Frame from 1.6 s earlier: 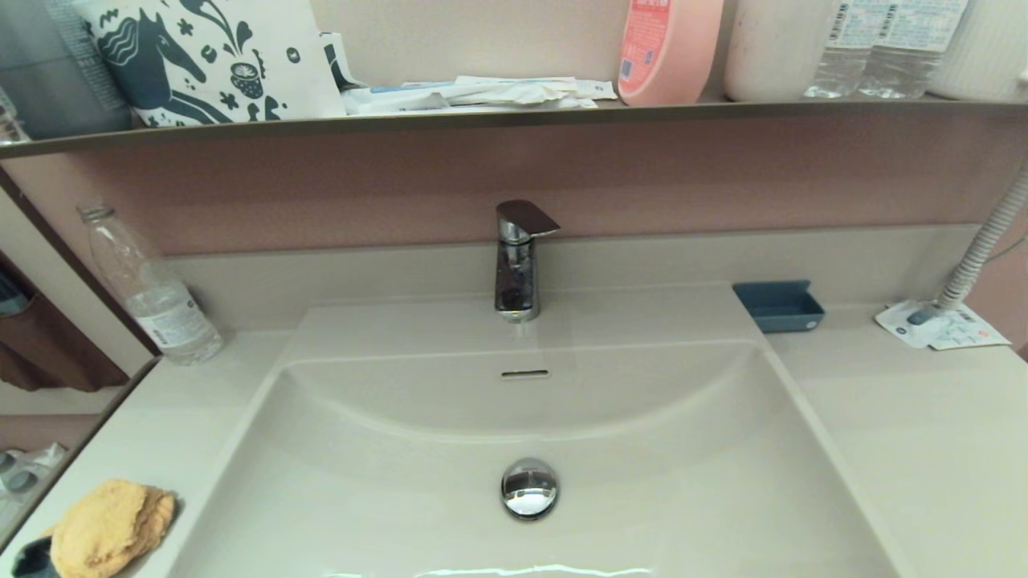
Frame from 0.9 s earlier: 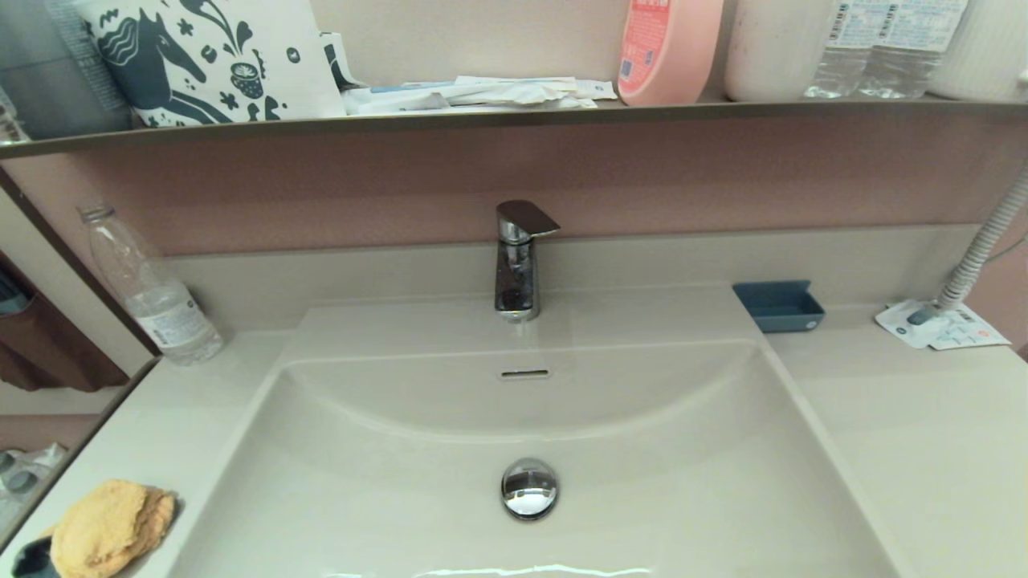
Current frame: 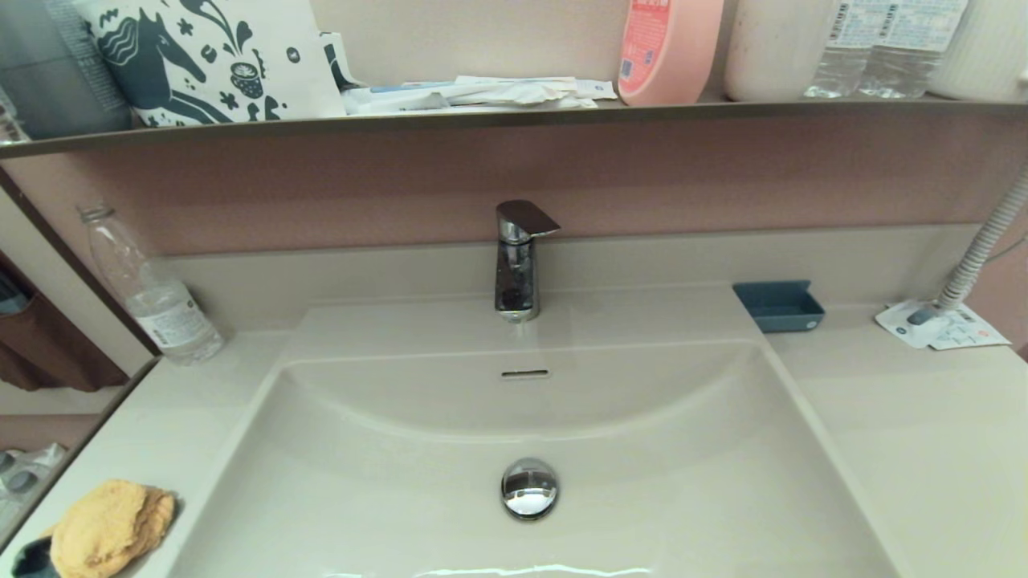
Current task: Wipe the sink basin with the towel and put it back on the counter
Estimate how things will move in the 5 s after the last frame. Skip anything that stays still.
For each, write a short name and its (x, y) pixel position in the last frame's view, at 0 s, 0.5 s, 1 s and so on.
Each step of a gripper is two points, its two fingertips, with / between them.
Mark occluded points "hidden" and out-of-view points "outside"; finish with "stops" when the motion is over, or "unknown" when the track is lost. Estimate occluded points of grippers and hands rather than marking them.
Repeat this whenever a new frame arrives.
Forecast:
robot's right gripper: outside (901, 281)/(903, 280) (625, 254)/(626, 253) (533, 255)/(534, 255) (515, 207)/(516, 206) (518, 183)/(519, 183) (524, 199)/(526, 198) (525, 151)/(526, 151) (514, 148)/(515, 147) (513, 202)/(515, 201) (559, 194)/(561, 194)

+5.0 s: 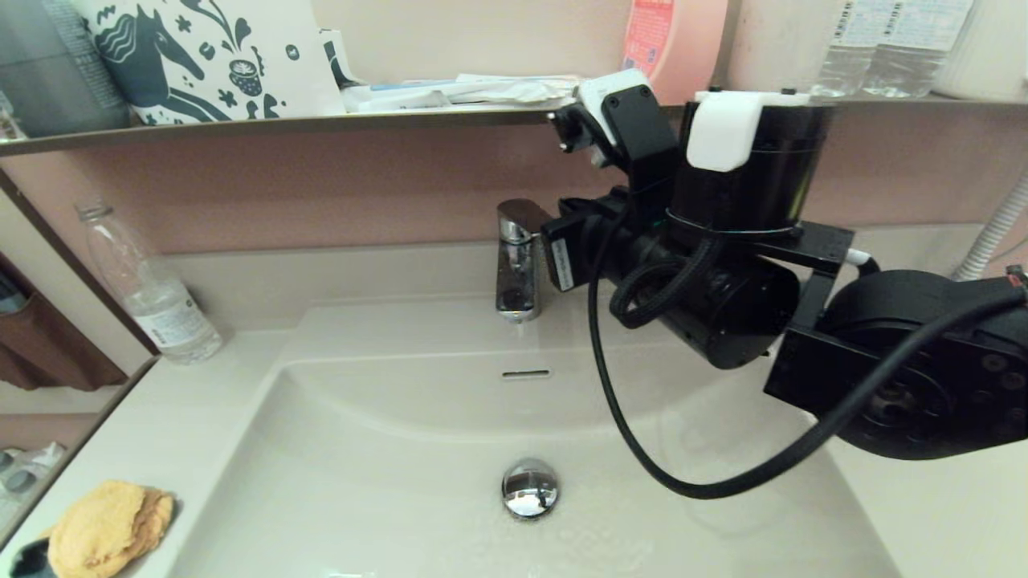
robot's right gripper: (559, 194)/(561, 194) (816, 219)/(818, 218) outside outside outside outside outside stops

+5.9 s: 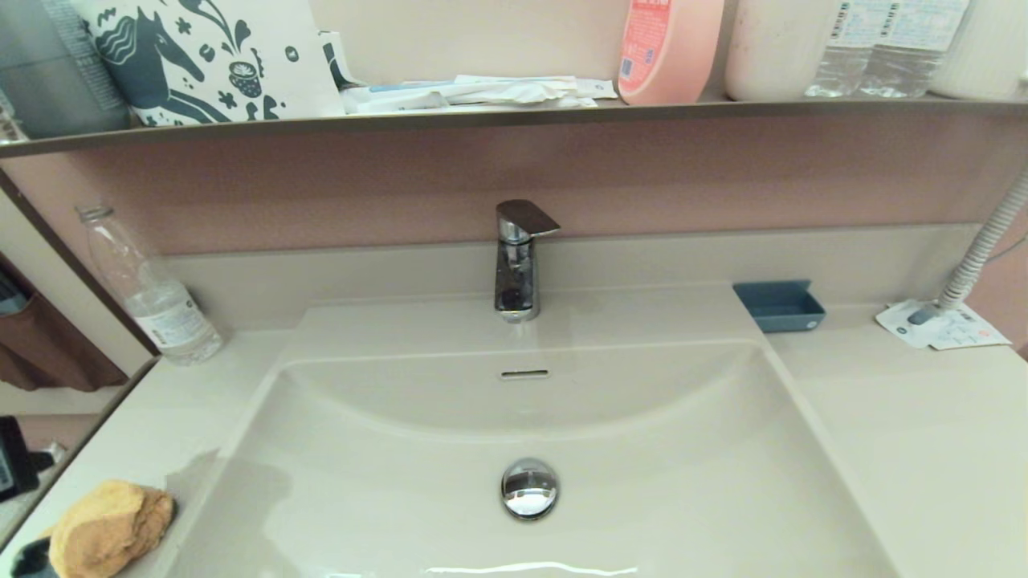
yellow towel: (106, 531) (106, 531) (107, 528) (110, 519) (113, 510) (90, 491) (38, 468) (90, 464) (182, 466) (274, 468) (341, 478)
robot's left gripper: (34, 470)/(37, 469) (7, 522)/(82, 489) outside/(107, 505) outside/(149, 526) (69, 564)/(133, 530) (71, 524)/(96, 510) outside/(21, 500) outside/(7, 512) (98, 494)/(124, 482) (252, 488)/(277, 483) (343, 491)/(364, 488)

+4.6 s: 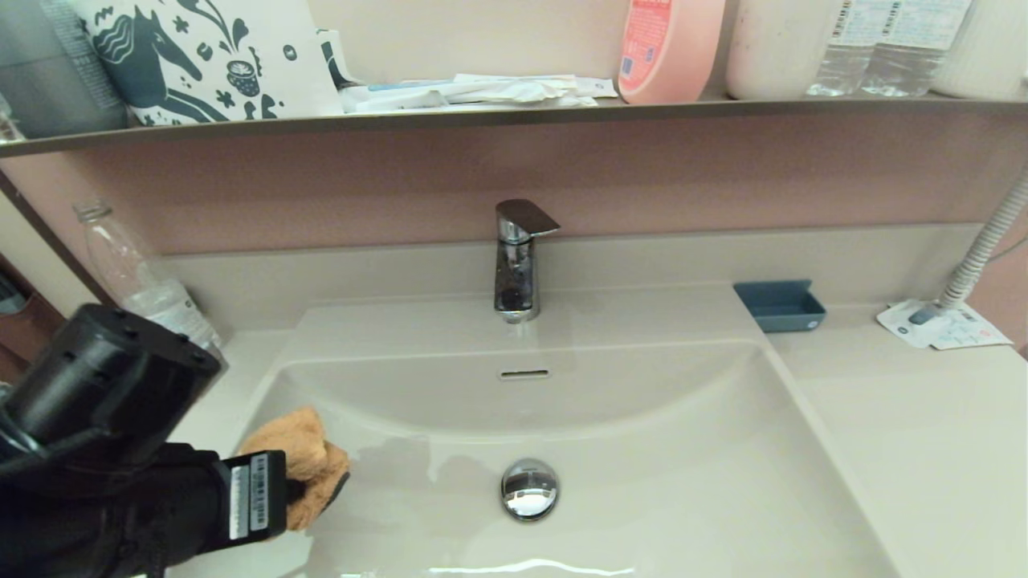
yellow towel: (292, 469) (354, 480) (390, 487) hidden hidden hidden hidden hidden hidden hidden hidden
robot's left gripper: (272, 495)/(295, 490) (349, 494)/(370, 492) (390, 516)/(411, 514) (381, 502)/(399, 502) (423, 478)/(440, 478) (482, 478)/(498, 479) (534, 477)/(550, 479) (569, 482)/(584, 483) (583, 476)/(597, 476) (604, 464)/(618, 463) outside

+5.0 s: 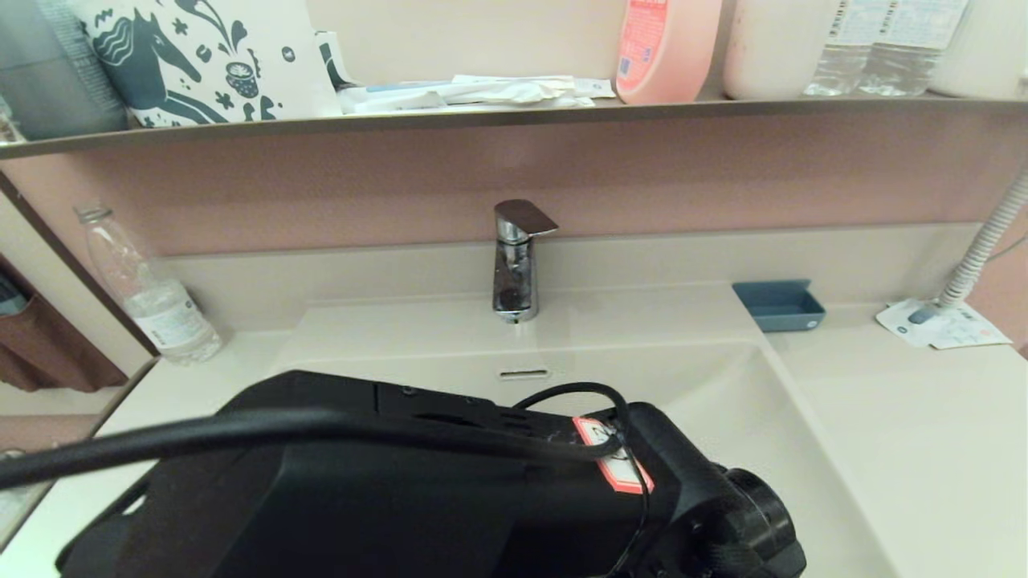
robot's left gripper: outside outside (422, 560)/(438, 560) (441, 467)/(453, 466) (484, 461)/(496, 460) (529, 458)/(541, 457) (572, 469)/(585, 468) (562, 533)/(577, 533) outside outside (448, 572)/(463, 573)

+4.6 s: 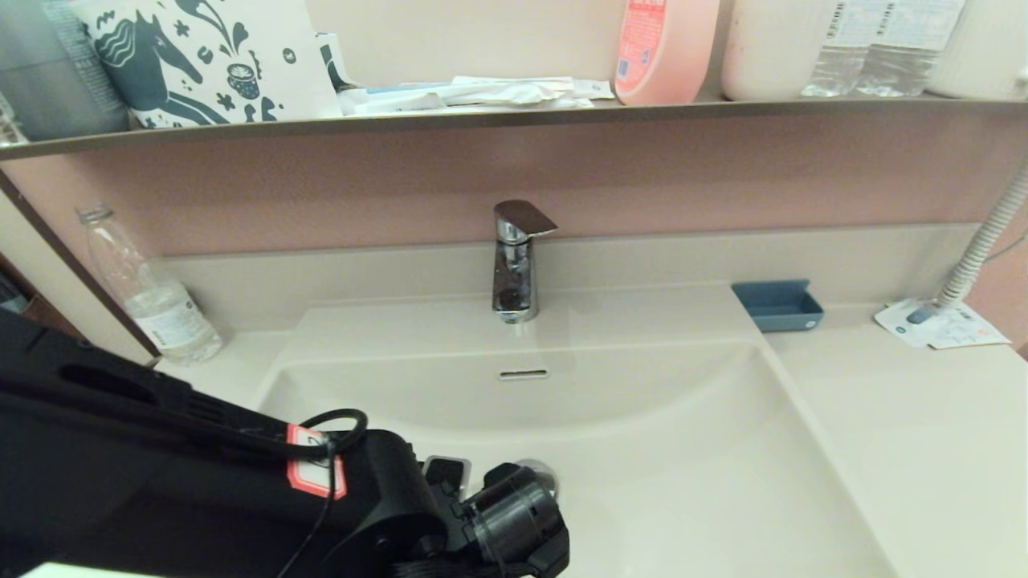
yellow towel: hidden hidden hidden hidden hidden hidden hidden (437, 478) (407, 460) (365, 431) (374, 420)
robot's left gripper: outside (472, 573)/(488, 575) (592, 554)/(610, 557) outside outside outside outside (433, 510)/(447, 513) (392, 468)/(408, 470) (328, 457)/(345, 457) (346, 447)/(362, 446)

